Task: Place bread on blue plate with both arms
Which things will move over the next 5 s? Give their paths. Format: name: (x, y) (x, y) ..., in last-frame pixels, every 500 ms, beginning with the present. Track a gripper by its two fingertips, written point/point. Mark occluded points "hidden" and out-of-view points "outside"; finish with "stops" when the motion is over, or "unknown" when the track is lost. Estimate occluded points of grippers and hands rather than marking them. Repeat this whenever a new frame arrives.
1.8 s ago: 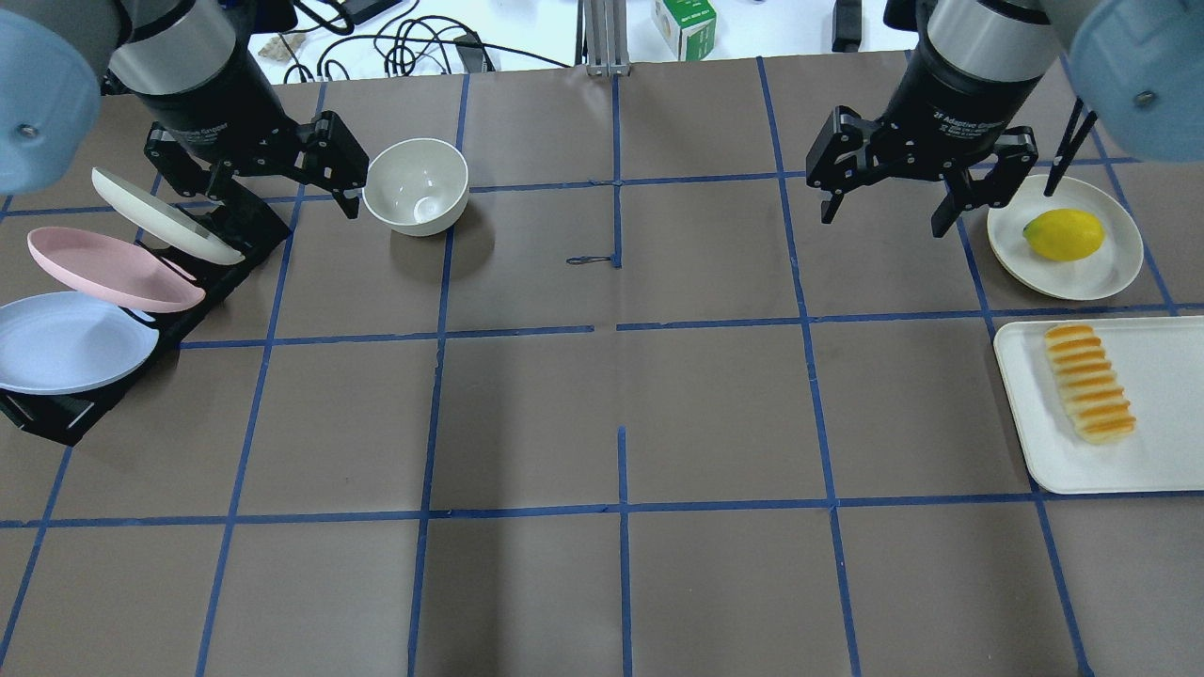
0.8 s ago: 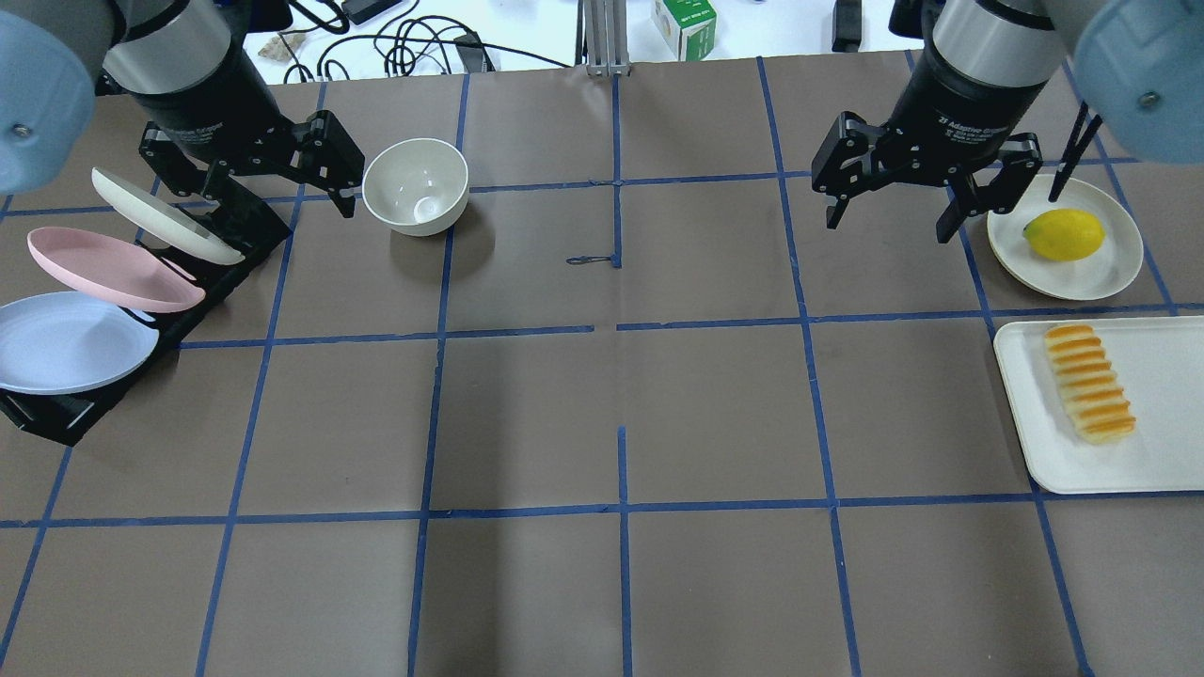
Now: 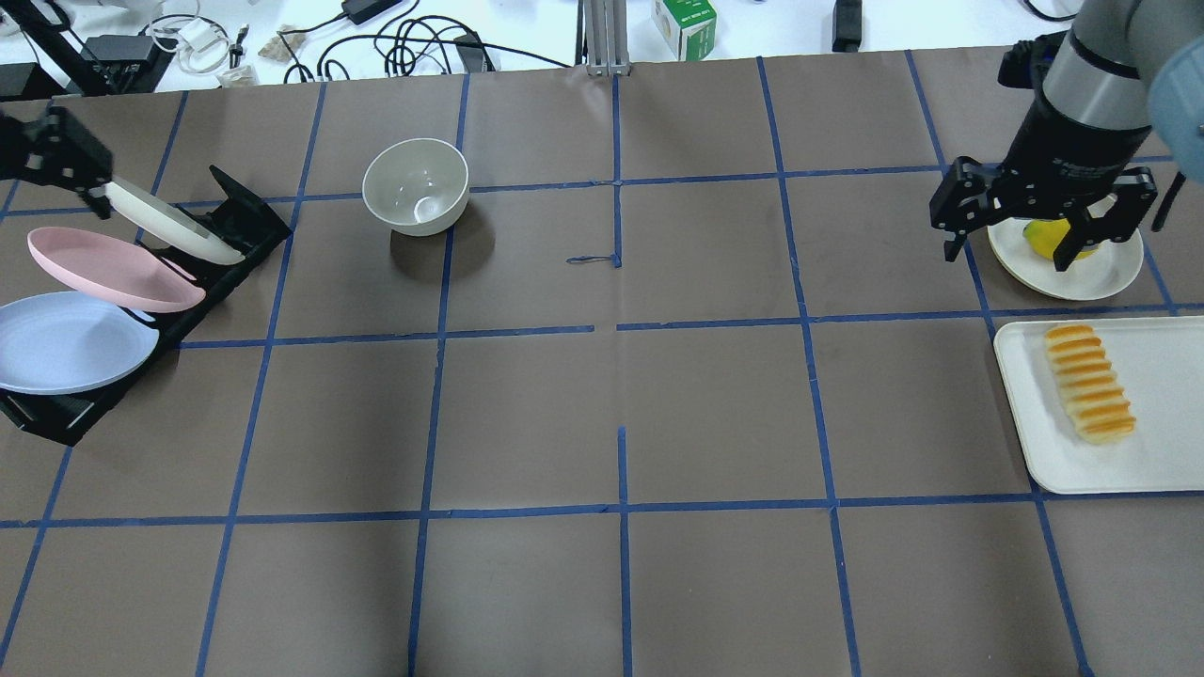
blue plate: (68, 342) (68, 342) (68, 342) (68, 342) (68, 342) (68, 342) (65, 345) (67, 362) (80, 400) (123, 422) (314, 364)
striped yellow bread: (1089, 382) (1089, 382) (1089, 382) (1089, 382) (1089, 382) (1089, 383) (1094, 376) (1095, 344) (1074, 291) (1035, 247) (931, 251)
robot's left gripper: outside/(89, 216) outside outside outside outside outside outside outside outside outside (222, 378)/(222, 378)
robot's right gripper: (950, 256)/(1051, 266) (1025, 280)/(1117, 284) (1049, 325)/(1132, 330) (1053, 356)/(1132, 362) (1037, 384)/(1114, 388) (1047, 392)/(1113, 394) (1071, 391)/(1092, 391) (1105, 356)/(1120, 357) (1105, 299)/(1115, 299) (1031, 247)/(1042, 246) (916, 252)/(926, 252)

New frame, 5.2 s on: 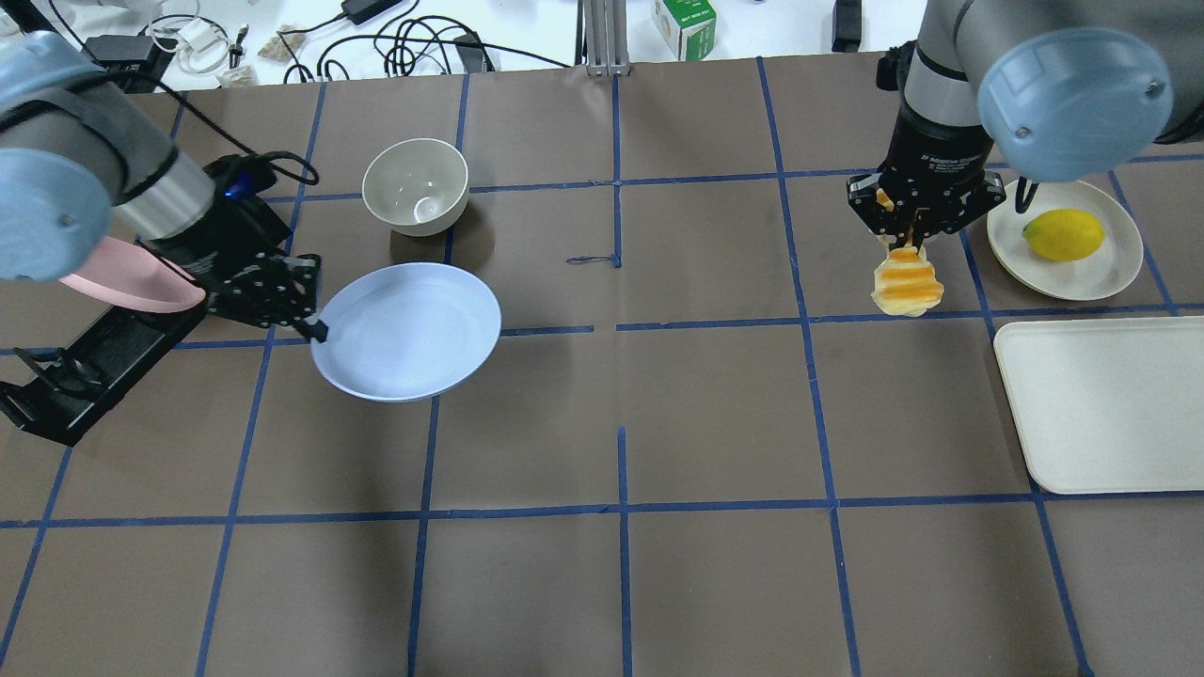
blue plate: (406, 331) (544, 316) (573, 314) (589, 314) (605, 314) stops
striped yellow bread: (901, 256) (870, 264) (809, 276) (745, 287) (680, 299) (626, 313) (610, 321) (594, 323) stops
robot's left gripper: (324, 339)/(324, 339) (474, 329)/(474, 329) (528, 332)/(528, 332) (531, 334)/(547, 326) (458, 327)/(518, 299) (346, 292)/(431, 268) (266, 266)/(369, 257) (245, 243)/(350, 237) (251, 204)/(354, 196) stops
robot's right gripper: (894, 256)/(905, 256) (862, 262)/(872, 263) (835, 267)/(845, 268) (770, 277)/(779, 278) (681, 288)/(689, 288) (622, 305)/(630, 306) (604, 313)/(621, 314) (581, 306)/(644, 311) (624, 275)/(697, 281) (776, 239)/(868, 247) (830, 234)/(933, 242)

